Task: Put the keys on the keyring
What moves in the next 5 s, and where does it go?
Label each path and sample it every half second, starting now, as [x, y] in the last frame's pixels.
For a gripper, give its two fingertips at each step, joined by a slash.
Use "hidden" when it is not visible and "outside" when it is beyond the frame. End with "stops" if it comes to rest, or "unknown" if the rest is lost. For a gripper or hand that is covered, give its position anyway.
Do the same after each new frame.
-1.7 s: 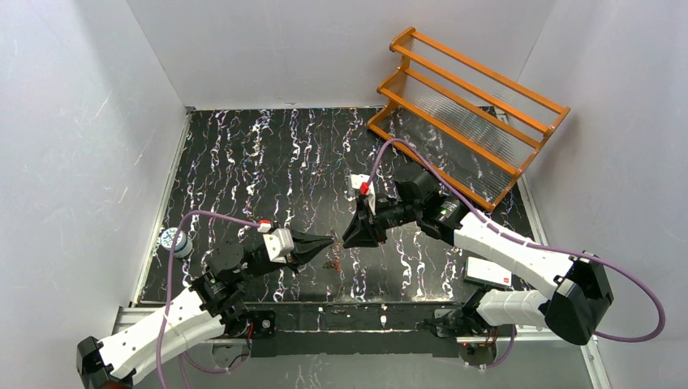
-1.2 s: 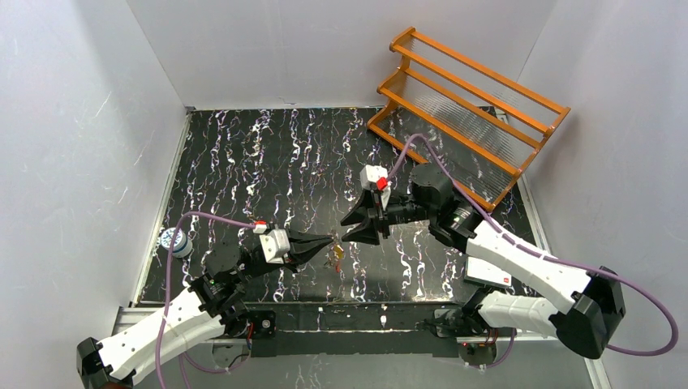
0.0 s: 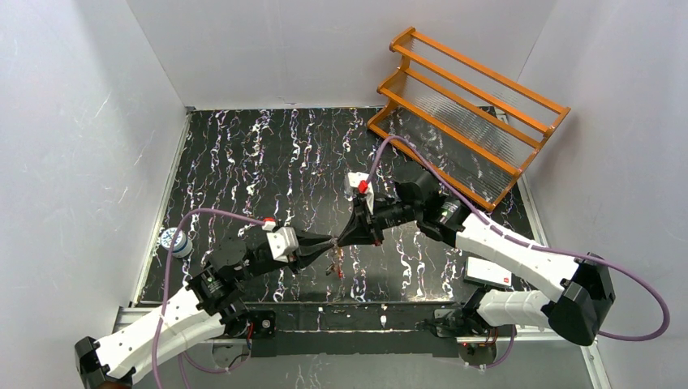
robot's left gripper: [332, 238]/[333, 242] [330, 240]/[331, 245] [338, 252]/[339, 252] [337, 248]/[337, 248] [331, 241]/[331, 241] [332, 239]/[332, 239] [332, 240]/[332, 240] [332, 239]/[332, 239] [333, 239]/[333, 239] [333, 239]/[333, 239] [325, 229]/[329, 237]
robot's right gripper: [337, 242]/[337, 242] [340, 247]/[340, 247] [338, 255]/[338, 255] [337, 257]/[339, 244] [338, 246]/[337, 237] [337, 240]/[337, 239] [340, 247]/[338, 242] [343, 240]/[340, 231] stops

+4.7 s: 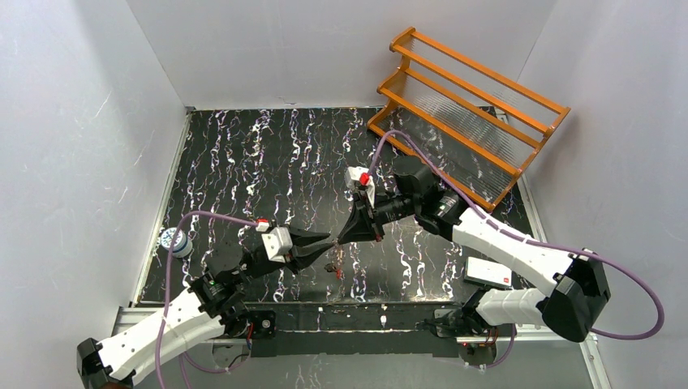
robot's left gripper: [330, 236]/[333, 241] [330, 233]/[333, 243] [337, 244]/[338, 247] [339, 245]/[339, 245] [333, 239]/[333, 239] [334, 236]/[334, 236] [334, 236]/[335, 237] [332, 229]/[335, 236] [338, 241]/[339, 247] stops

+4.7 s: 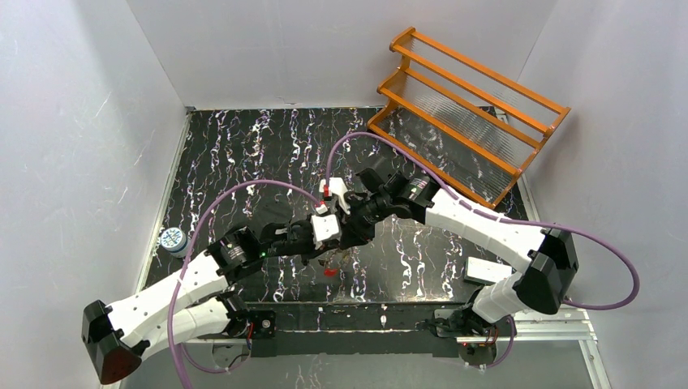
keyring with red grip and keys: [337, 260] [335, 254] [341, 250] [343, 249] [341, 249] [339, 248] [339, 246] [342, 244] stops
robot's left gripper: [340, 245]/[340, 245] [335, 240]/[335, 240] [335, 235]/[335, 235] [335, 235]/[335, 235] [335, 235]/[335, 235] [336, 234]/[336, 234] [336, 230]/[336, 230] [346, 209]/[360, 225] [297, 186]/[323, 191] [247, 205]/[275, 203] [242, 203]/[269, 201]
robot's right gripper: [340, 247]/[340, 243] [339, 238]/[341, 226] [337, 236]/[340, 226] [341, 231]/[341, 231] [340, 237]/[340, 237] [341, 250]/[342, 241] [346, 244]/[355, 223] [358, 235]/[375, 218] [398, 209]/[424, 206] [425, 198]/[454, 198] [437, 195]/[466, 197]

